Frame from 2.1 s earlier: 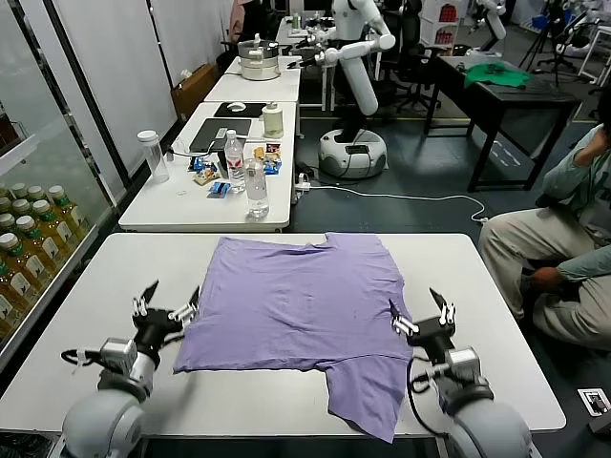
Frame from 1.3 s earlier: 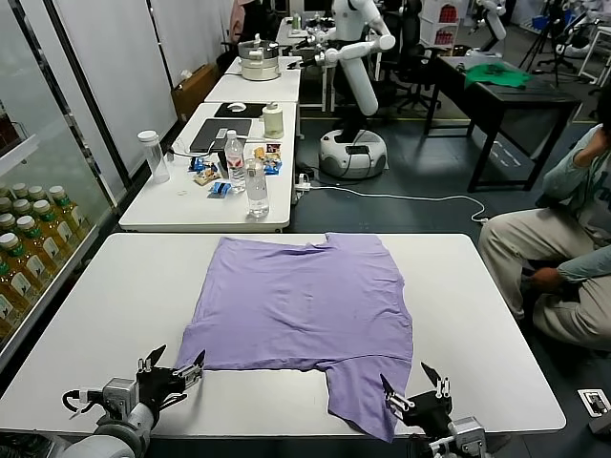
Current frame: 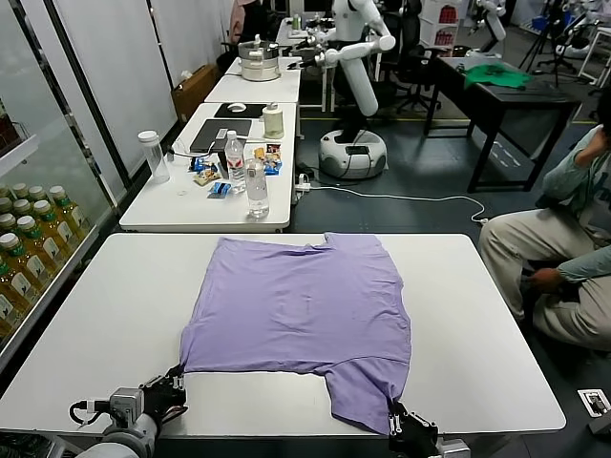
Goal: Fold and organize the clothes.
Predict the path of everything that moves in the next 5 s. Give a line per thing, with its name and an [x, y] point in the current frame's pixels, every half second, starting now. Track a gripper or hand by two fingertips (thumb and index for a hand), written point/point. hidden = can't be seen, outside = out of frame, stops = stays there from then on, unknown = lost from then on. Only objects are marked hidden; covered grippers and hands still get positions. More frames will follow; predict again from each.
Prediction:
purple T-shirt: [305, 321] [308, 331] [308, 331] [306, 323] [306, 316] [305, 310] [305, 310] [305, 311] [306, 321] [306, 336] [306, 338]
hand on the left: [531, 276]/[529, 283] [531, 276]/[529, 283] [531, 276]/[529, 283] [531, 276]/[529, 283] [531, 276]/[529, 283] [531, 276]/[529, 283] [531, 276]/[529, 283] [533, 277]/[531, 285] [539, 280]/[537, 288] [543, 281]/[540, 288] [536, 276]/[534, 284]
robot's left gripper: [179, 366]/[181, 367] [173, 387]/[176, 387] [179, 369]/[181, 369] [191, 331]/[194, 331] [192, 318]/[198, 318] [165, 319]/[193, 319] [176, 350]/[207, 351] [191, 355]/[200, 355] [185, 363]/[187, 363] [165, 368]/[182, 369] [169, 304]/[206, 308]
robot's right gripper: [393, 403]/[390, 403] [416, 406]/[413, 407] [407, 366]/[404, 367] [406, 328]/[403, 329] [404, 319]/[393, 321] [430, 333]/[397, 337] [425, 358]/[400, 360] [406, 361]/[402, 361] [421, 376]/[418, 377] [441, 362]/[420, 365] [421, 278]/[386, 281]

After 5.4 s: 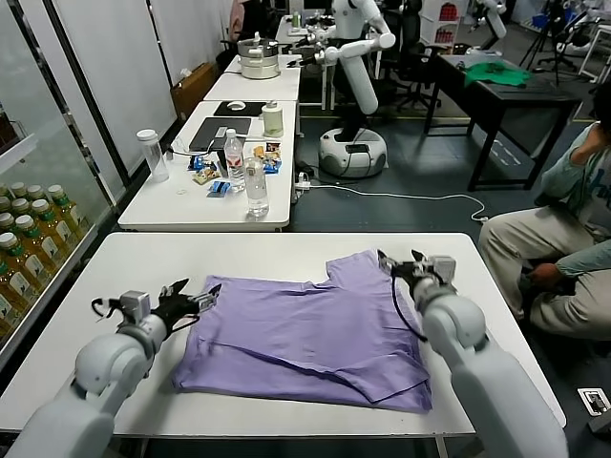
purple T-shirt: [306, 340] [306, 340] [306, 340] [306, 340] [304, 337] [301, 339] [300, 346] [300, 352] stops
hand on the left: [531, 273]/[529, 281] [532, 274]/[530, 281] [530, 275]/[528, 282] [530, 275]/[528, 282] [530, 275]/[528, 282] [528, 274]/[526, 282] [527, 274]/[525, 281] [529, 265]/[527, 273] [538, 229]/[533, 239] outside outside
hand on the right: [602, 135]/[599, 124] [602, 135]/[598, 124] [601, 135]/[598, 124] [601, 135]/[598, 124] [601, 135]/[598, 124] [601, 135]/[598, 124] [601, 135]/[598, 124] [602, 134]/[599, 124] [601, 149]/[602, 142] [574, 235]/[580, 239] [577, 249]/[583, 253]
robot's left gripper: [189, 280]/[222, 285] [194, 274]/[224, 279] [187, 279]/[216, 283] [198, 280]/[213, 282] [203, 280]/[205, 280] [197, 285]/[199, 286] [193, 297]/[195, 297] [195, 309]/[197, 309] [174, 315]/[187, 320] [171, 321]/[205, 324] [173, 337]/[209, 335]
robot's right gripper: [406, 246]/[374, 245] [391, 255]/[362, 253] [384, 256]/[355, 254] [374, 256]/[359, 255] [368, 250]/[365, 250] [387, 260]/[385, 260] [403, 281]/[401, 281] [414, 301]/[411, 301] [423, 318]/[404, 320] [429, 329]/[391, 334] [425, 335]/[387, 341]

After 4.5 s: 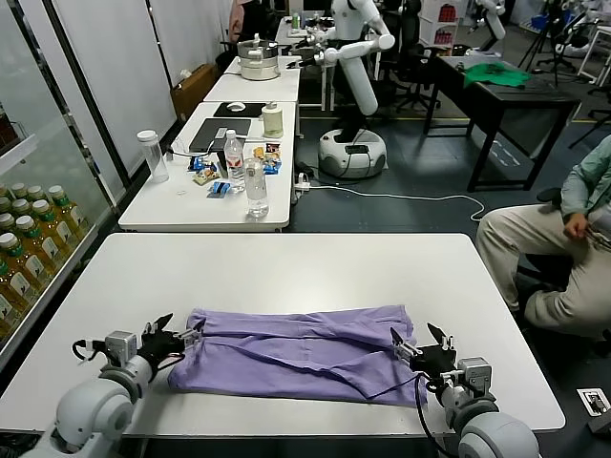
purple T-shirt: [299, 355] [299, 355] [299, 355] [299, 355] [299, 355] [299, 355] [299, 355] [292, 354] [265, 348] [238, 342] [233, 342]
hand on the left: outside outside outside outside outside outside [542, 261]/[541, 270] [534, 273]/[532, 280] stops
hand on the right: [574, 235]/[580, 239] [577, 249]/[583, 253] [575, 252]/[581, 257] [567, 259]/[574, 263] [568, 260]/[576, 264] [607, 173]/[609, 165] [606, 140]/[605, 130] [596, 132]/[592, 120] [597, 135]/[593, 123] [598, 137]/[594, 126] [597, 140]/[592, 129]
robot's left gripper: [171, 321]/[205, 324] [173, 337]/[209, 335] [188, 339]/[203, 338] [191, 341]/[199, 341] [173, 337]/[204, 334] [173, 342]/[210, 337] [188, 343]/[206, 341] [193, 338]/[196, 337] [103, 307]/[106, 306] [151, 294]/[154, 294] [249, 306]/[253, 306]
robot's right gripper: [429, 329]/[391, 334] [425, 335]/[387, 341] [421, 337]/[384, 344] [421, 336]/[384, 343] [420, 339]/[383, 346] [419, 340]/[382, 348] [415, 339]/[379, 347] [416, 338]/[379, 346] [419, 328]/[382, 336] [428, 317]/[389, 326] [425, 320]/[386, 328]

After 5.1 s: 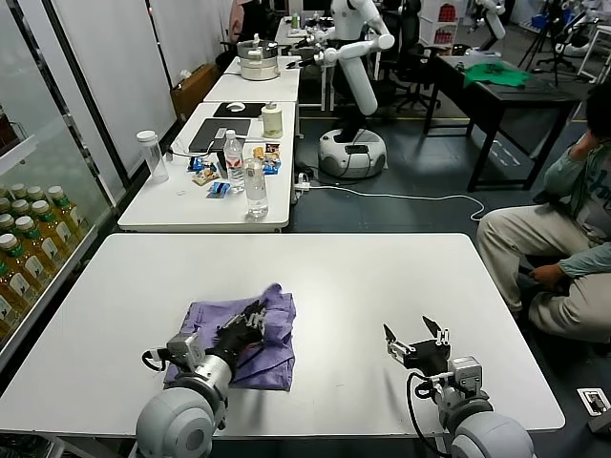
purple T-shirt: [235, 343] [235, 343] [235, 343] [220, 342] [174, 330] [177, 328] [255, 347] [282, 353] [282, 352] [286, 351] [329, 344]
hand on the left: [532, 272]/[530, 280] [531, 272]/[529, 280] [531, 272]/[529, 280] [531, 272]/[529, 280] [533, 272]/[531, 280] [534, 272]/[532, 279] [532, 271]/[530, 279] [532, 271]/[530, 279] [528, 270]/[526, 277] [520, 267]/[517, 275] [494, 270]/[490, 275]
hand on the right: [596, 140]/[591, 130] [595, 138]/[590, 126] [601, 132]/[599, 119] [598, 134]/[594, 123] [599, 138]/[595, 127] [600, 139]/[597, 129] [600, 139]/[597, 129] [600, 139]/[597, 129] [592, 145]/[590, 135] [569, 160]/[570, 153] [481, 227]/[487, 231]
robot's left gripper: [257, 305]/[266, 304] [180, 317]/[212, 314] [169, 337]/[198, 334] [186, 336]/[193, 335] [105, 286]/[107, 286] [223, 314]/[225, 314] [247, 275]/[268, 275] [150, 266]/[193, 267] [152, 271]/[196, 274] [148, 268]/[192, 272] [158, 269]/[200, 274]
robot's right gripper: [421, 320]/[383, 329] [413, 321]/[375, 330] [414, 323]/[376, 332] [413, 324]/[375, 333] [416, 321]/[377, 330] [424, 323]/[385, 331] [428, 317]/[388, 326] [374, 334]/[337, 340] [347, 346]/[324, 347] [336, 336]/[333, 336] [382, 317]/[372, 317]

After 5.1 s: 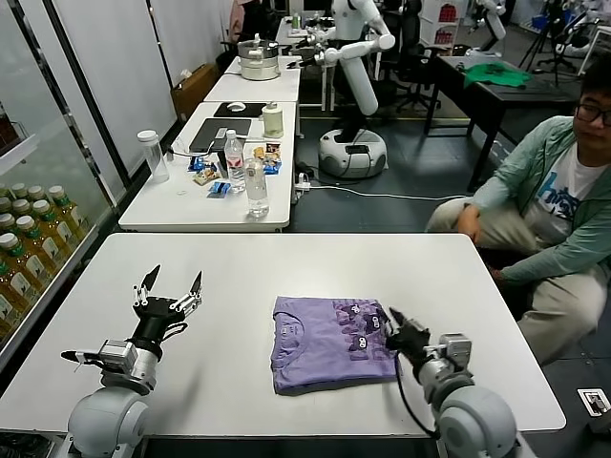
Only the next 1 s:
robot's left gripper: [157, 269]/[199, 275] [163, 266]/[204, 272] [169, 257]/[211, 265]
robot's right gripper: [388, 311]/[376, 312] [429, 279]/[394, 284] [450, 264]/[411, 271]

